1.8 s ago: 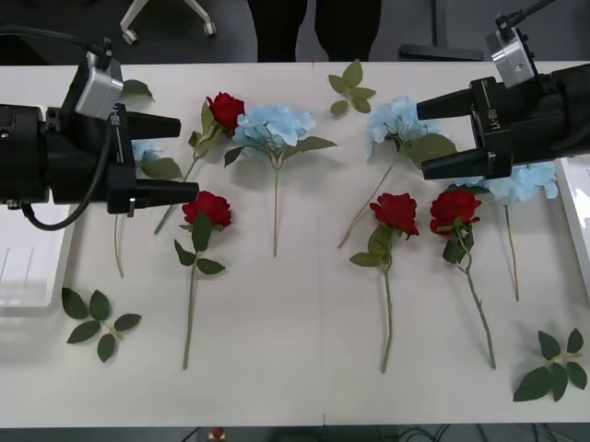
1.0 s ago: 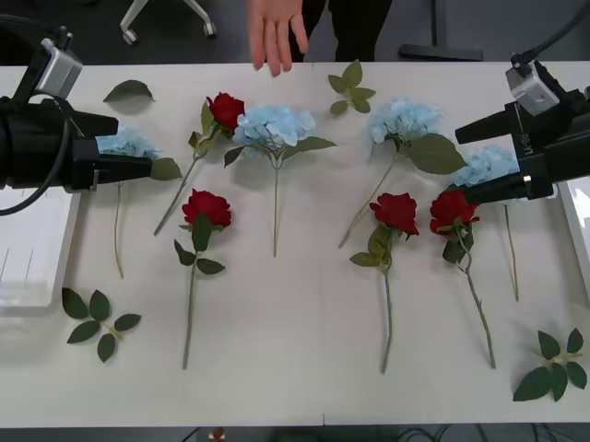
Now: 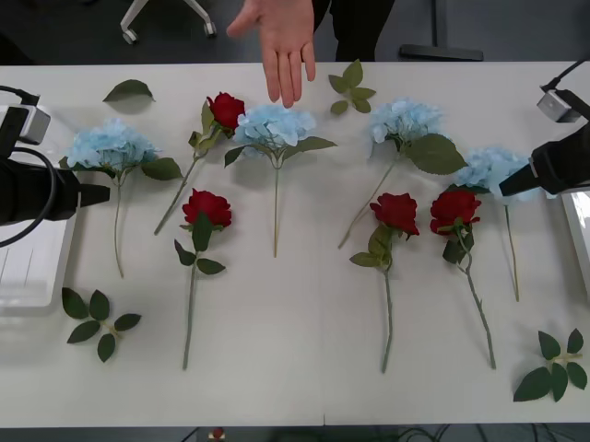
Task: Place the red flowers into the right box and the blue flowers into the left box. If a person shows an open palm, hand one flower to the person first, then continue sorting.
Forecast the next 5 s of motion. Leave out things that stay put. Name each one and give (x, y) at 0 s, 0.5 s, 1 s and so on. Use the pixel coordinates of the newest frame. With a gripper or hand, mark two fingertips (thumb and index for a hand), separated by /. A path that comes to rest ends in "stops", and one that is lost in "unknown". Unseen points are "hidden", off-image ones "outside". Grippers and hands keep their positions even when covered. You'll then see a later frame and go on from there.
blue hydrangea: (503, 201) (503, 201) (503, 201) (503, 201) (503, 201) (503, 201) (507, 202) (505, 147) (491, 55) (415, 22) (369, 2)
right gripper: (501, 186)/(504, 191) (498, 190)/(507, 193) (495, 194)/(510, 195) (492, 199)/(512, 199) (491, 210)/(515, 210) (490, 220)/(518, 221) (508, 219)/(513, 219) (504, 171)/(510, 171) (480, 86)/(485, 87) outside outside
human hand: (229, 33)/(275, 100) (231, 33)/(279, 99) (233, 34)/(283, 98) (235, 33)/(287, 97) (235, 30)/(287, 95) (234, 27)/(287, 92) (237, 27)/(289, 91) (235, 24)/(287, 88) (233, 22)/(284, 87) (262, 22)/(306, 83) (292, 17)/(323, 63)

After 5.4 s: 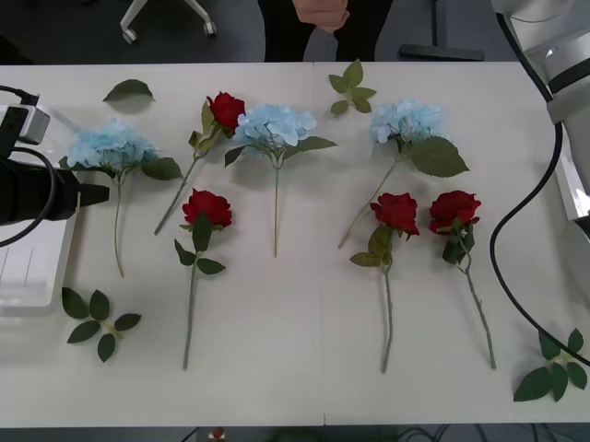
blue hydrangea: (118, 175) (118, 175) (118, 175) (118, 175) (118, 175) (118, 175) (118, 175) (115, 175) (101, 154) (70, 114) (12, 81)
left gripper: (100, 194)/(109, 193) (100, 194)/(109, 194) (100, 195)/(109, 194) (95, 200)/(106, 198) (90, 204)/(104, 203) (103, 196)/(122, 194) (111, 193)/(138, 191) (112, 196)/(128, 195) (101, 177)/(107, 177) (70, 143)/(75, 143) (2, 112)/(7, 112)
right gripper: outside outside outside outside (388, 82)/(395, 88) (440, 151)/(451, 154) (463, 209)/(482, 211) (464, 231)/(488, 234) (464, 246)/(489, 250) (461, 262)/(487, 266) (462, 267)/(487, 273)
human hand: (318, 7)/(332, 29) (302, 3)/(312, 23) (268, 0)/(277, 6) outside outside outside outside outside outside outside outside

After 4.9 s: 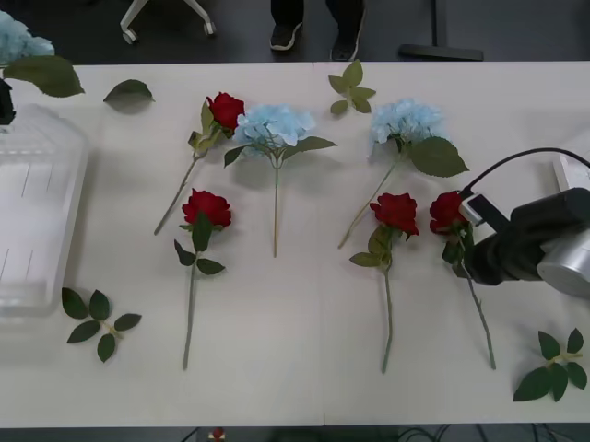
blue hydrangea: (13, 70) (6, 125) (2, 173) (5, 190) (6, 193) hidden hidden (6, 193) stops
red rose: (462, 258) (468, 252) (472, 244) (482, 217) (538, 147) hidden hidden hidden hidden hidden hidden
red rose: (204, 149) (204, 149) (204, 149) (204, 149) (204, 149) (204, 149) (204, 149) (204, 149) (202, 149) (178, 162) (152, 207)
left gripper: (2, 112)/(7, 112) outside outside outside (23, 151)/(43, 150) (119, 156)/(140, 158) (177, 163)/(199, 168) (175, 174)/(202, 182) (180, 178)/(190, 181) (159, 192)/(165, 195) (131, 241)/(137, 244)
right gripper: (460, 267)/(487, 274) (471, 267)/(486, 269) (479, 264)/(485, 262) (487, 235)/(493, 234) (540, 171)/(546, 169) outside outside outside outside outside (537, 156)/(557, 153)

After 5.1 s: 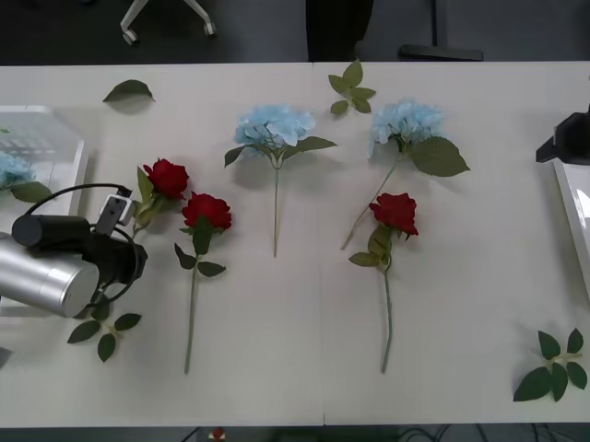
red rose: (147, 217) (145, 218) (145, 219) (145, 221) (145, 223) (143, 218) (139, 173) (175, 101) (257, 91) (305, 100) (307, 99)
blue hydrangea: (406, 159) (406, 159) (406, 159) (406, 159) (405, 159) (401, 159) (397, 159) (394, 158) (392, 143) (407, 111) (421, 116)
dark green leaf sprig: (100, 323) (100, 323) (100, 323) (100, 323) (101, 325) (105, 335) stops
left gripper: (125, 252)/(131, 255) (128, 235)/(154, 240) (132, 223)/(163, 229) (137, 212)/(167, 218) (141, 205)/(167, 211) (144, 204)/(149, 207) (143, 158)/(149, 160) (183, 84)/(192, 83) (271, 74)/(279, 71) (322, 86)/(330, 83) (324, 86)/(332, 82)
right gripper: (537, 156)/(557, 153) (458, 155)/(478, 156) (420, 157)/(447, 162) (393, 159)/(427, 168) (370, 163)/(409, 176) (363, 172)/(399, 185) (361, 172)/(388, 184) (373, 175)/(380, 178) (372, 164)/(378, 167) (388, 134)/(394, 137) (404, 138)/(410, 140)

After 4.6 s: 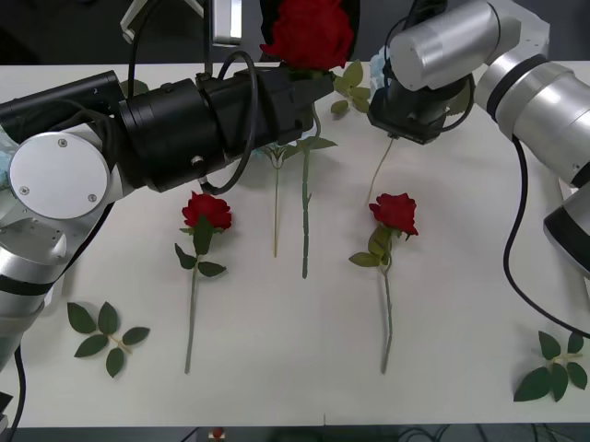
blue hydrangea: (413, 103) (423, 119) (430, 131) stops
right gripper: (394, 126)/(399, 129) (407, 141)/(412, 143) (409, 153)/(426, 159) (392, 152)/(432, 165) (405, 99)/(444, 104) (425, 91)/(445, 88) (422, 129)/(428, 132) (408, 166)/(408, 181) (379, 205)/(373, 225) (341, 223)/(333, 239) (309, 220)/(302, 235)

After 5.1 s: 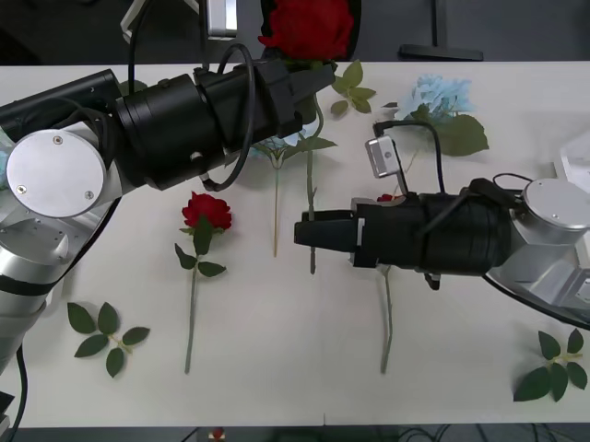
red rose: (310, 93) (310, 96) (307, 99) (333, 109) (408, 96) (535, 66) hidden hidden hidden hidden hidden
red rose: (200, 261) (200, 261) (200, 261) (200, 261) (200, 261) (200, 261) (200, 261) (200, 261) (200, 262) (198, 262) (199, 249)
left gripper: (324, 77)/(333, 74) (324, 77)/(333, 74) (313, 75)/(345, 72) (246, 87)/(281, 90) (158, 156)/(189, 168) (159, 221)/(185, 225) (172, 237)/(198, 242) (177, 244)/(205, 250) (181, 247)/(210, 254) (188, 251)/(206, 256) (198, 238)/(203, 241)
right gripper: (302, 218)/(295, 233) (295, 221)/(293, 226) (295, 221)/(293, 226) (313, 215)/(312, 219) (400, 183)/(399, 187) (529, 145)/(528, 148) outside outside outside outside outside

